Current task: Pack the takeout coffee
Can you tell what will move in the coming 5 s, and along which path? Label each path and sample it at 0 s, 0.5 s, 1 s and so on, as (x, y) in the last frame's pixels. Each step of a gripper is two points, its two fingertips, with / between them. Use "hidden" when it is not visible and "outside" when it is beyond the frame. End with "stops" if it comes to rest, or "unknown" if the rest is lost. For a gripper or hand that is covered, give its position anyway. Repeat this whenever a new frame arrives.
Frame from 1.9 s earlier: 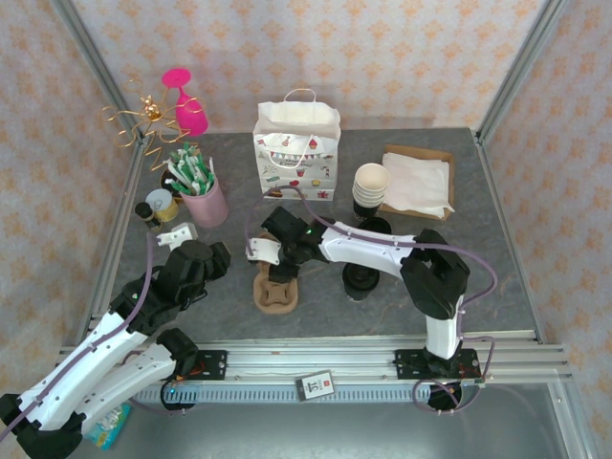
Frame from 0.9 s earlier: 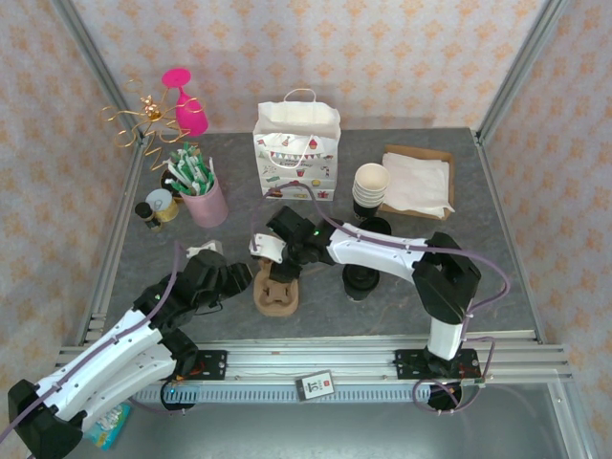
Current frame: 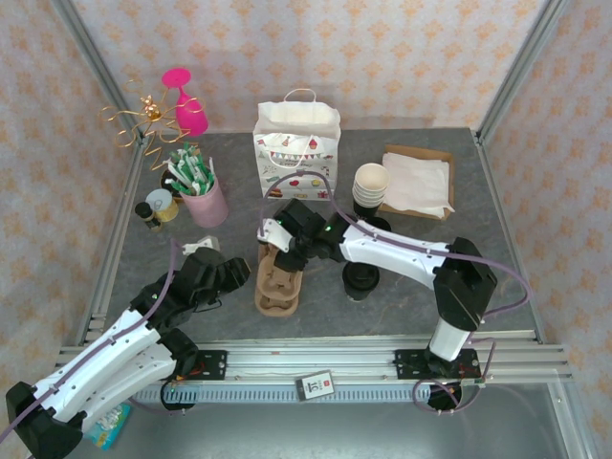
brown pulp cup carrier: (280, 260) (281, 256) (281, 256) (281, 256) (281, 255) (282, 255) (281, 254) (281, 250) (299, 232) (323, 214) (338, 209)
robot's left gripper: (231, 272)/(244, 266) (229, 271)/(243, 264) (229, 268)/(243, 261) (226, 267)/(240, 260) (222, 265)/(236, 258) (221, 266)/(235, 259) (221, 266)/(235, 259) (221, 265)/(235, 258) (223, 257)/(237, 250) (264, 262)/(277, 258) (305, 271)/(319, 269)
robot's right gripper: (280, 261)/(285, 248) (278, 259)/(287, 243) (272, 251)/(290, 225) (279, 239)/(305, 217) (281, 264)/(295, 241) (281, 263)/(290, 245) (281, 257)/(287, 246) (279, 251)/(284, 243) (289, 229)/(296, 223) (330, 205)/(339, 203) (350, 206)/(359, 205)

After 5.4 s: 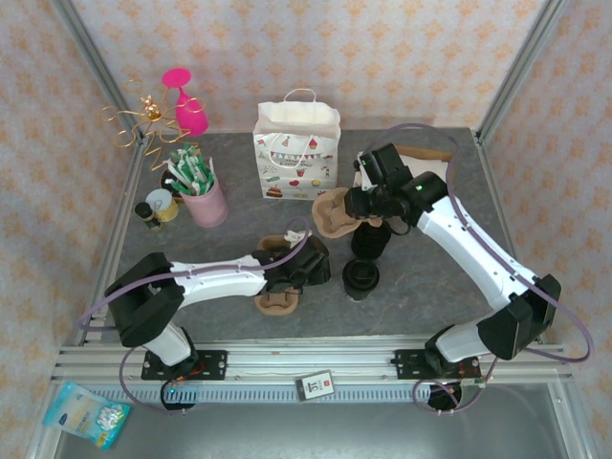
brown pulp cup carrier: (351, 206) (351, 202) (352, 197) (352, 193) (353, 189) (352, 187) (348, 188) (340, 191) (319, 195) (300, 199) (301, 200)
brown pulp cup carrier: (276, 275) (244, 274) (208, 272) (200, 272) stops
white printed paper bag: (296, 151) (296, 151) (296, 151) (296, 151) (296, 151) (296, 151) (288, 168) (290, 205) (298, 224) (302, 233) (302, 233)
robot's left gripper: (310, 270)/(325, 268) (259, 267)/(273, 263) (230, 255)/(244, 249) (246, 141)/(264, 136) (251, 116)/(269, 113) (256, 123)/(260, 122) (247, 146)/(248, 146) (254, 189)/(254, 189) (247, 216)/(256, 211) (244, 215)/(255, 210) (253, 217)/(255, 216)
robot's right gripper: (350, 205)/(359, 204) (351, 202)/(359, 201) (351, 197)/(359, 196) (351, 190)/(358, 189) (351, 183)/(358, 182) (349, 185)/(356, 184) (349, 184)/(355, 182) (338, 188)/(344, 187) (313, 189)/(318, 187) (295, 195)/(301, 194) (299, 196)/(305, 195)

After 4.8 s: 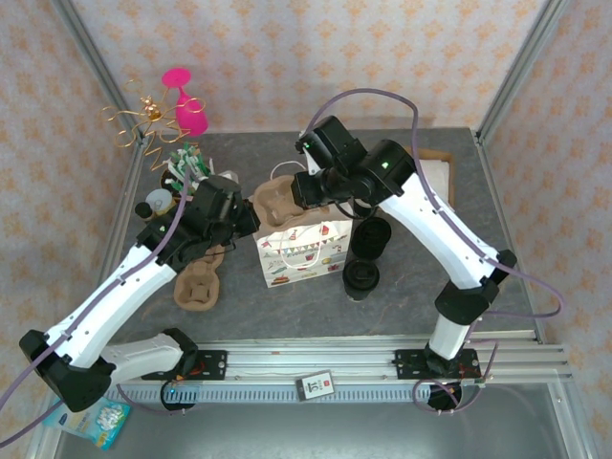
brown pulp cup carrier: (300, 199) (301, 201) (299, 208) (298, 211) (299, 207) (299, 210) (300, 209) (299, 204) (297, 205) (299, 215) (300, 226)
robot's left gripper: (250, 215)/(256, 213) (254, 218)/(254, 218) (256, 219)/(256, 218) (257, 219)/(258, 219) (259, 220)/(260, 220) (254, 219)/(254, 219) (245, 219)/(261, 217) (245, 226)/(262, 226) (247, 226)/(265, 227) (261, 213)/(268, 212) (261, 215)/(262, 215)
robot's right gripper: (298, 195)/(304, 193) (304, 196)/(310, 196) (305, 208)/(311, 207) (303, 210)/(309, 210) (306, 203)/(312, 203) (306, 210)/(312, 210) (305, 207)/(311, 207) (304, 200)/(310, 200) (301, 205)/(307, 205) (301, 217)/(308, 216) (299, 219)/(307, 218)

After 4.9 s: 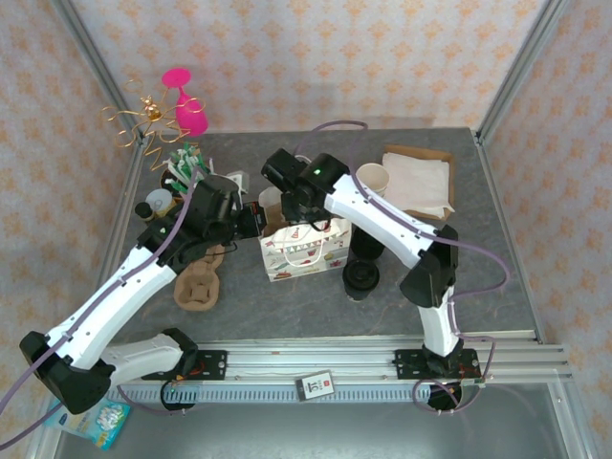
brown pulp cup carrier: (300, 225) (300, 231) (300, 238) (300, 242) hidden hidden hidden hidden hidden hidden (281, 229)
white printed paper bag: (305, 230) (303, 232) (302, 236) (301, 236) (300, 233) (299, 232) (299, 232) (299, 232) (299, 232) (305, 229) (285, 219)
robot's left gripper: (263, 215)/(264, 215) (259, 215)/(260, 215) (260, 216)/(261, 216) (260, 215)/(260, 215) (254, 212)/(255, 212) (246, 213)/(247, 212) (224, 207)/(244, 202) (233, 170)/(264, 177) (285, 168)/(310, 188) (297, 185)/(299, 187) (271, 191)/(272, 191)
robot's right gripper: (299, 217)/(307, 216) (296, 221)/(304, 220) (293, 229)/(303, 228) (287, 229)/(305, 227) (273, 221)/(304, 218) (272, 212)/(308, 208) (275, 207)/(314, 203) (299, 200)/(337, 199) (321, 195)/(359, 197) (321, 192)/(358, 193) (317, 196)/(355, 196)

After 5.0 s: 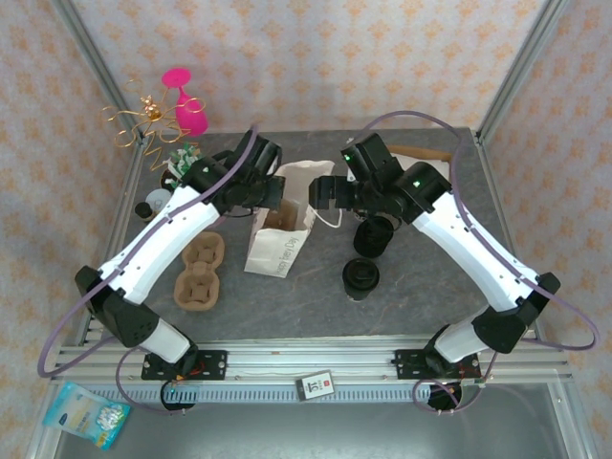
white printed paper bag: (285, 219) (287, 214) (284, 215) (277, 221) (273, 224) stops
robot's left gripper: (270, 192)/(271, 192) (257, 192)/(258, 192) (253, 197)/(258, 194) (244, 202)/(262, 195) (238, 204)/(264, 199) (234, 207)/(263, 203) (232, 209)/(261, 205) (231, 210)/(260, 206) (230, 212)/(259, 207) (231, 213)/(257, 209) (236, 209)/(245, 207)
robot's right gripper: (317, 196)/(355, 196) (316, 197)/(355, 197) (311, 202)/(350, 200) (314, 202)/(353, 201) (348, 220)/(389, 222) (357, 256)/(394, 260) (348, 261)/(383, 265) (348, 269)/(377, 270) (347, 270)/(376, 271) (349, 270)/(374, 270) (348, 266)/(372, 265)

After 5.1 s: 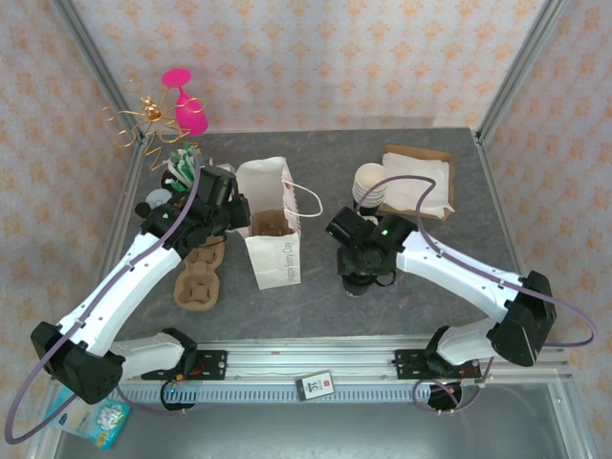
brown pulp cup carrier: (273, 236) (269, 225) (266, 214) (263, 210) (262, 209) (264, 210) (266, 210) (266, 212) (284, 219) stops
white printed paper bag: (271, 223) (268, 211) (266, 202) (265, 199) (265, 198) (267, 198) (270, 198) (274, 200) (289, 206) stops
black lidded coffee cup: (359, 275) (360, 265) (348, 247) (328, 218) (304, 201) (289, 196) (290, 193) (304, 193) (294, 202) (293, 206) (291, 208)
robot's left gripper: (238, 208)/(243, 207) (241, 194)/(242, 194) (240, 183)/(240, 183) (240, 181)/(241, 181) (240, 180)/(241, 180) (242, 180)/(243, 180) (244, 180)/(245, 180) (250, 181)/(251, 181) (264, 186)/(264, 185) (262, 190)/(263, 190) (262, 190)/(263, 190)
robot's right gripper: (348, 265)/(372, 264) (350, 254)/(375, 253) (343, 236)/(369, 235) (325, 207)/(350, 206) (305, 186)/(330, 185) (286, 183)/(309, 182) (285, 181)/(309, 180) (298, 183)/(322, 181) (286, 193)/(310, 190) (284, 197)/(308, 194) (283, 197)/(306, 194)

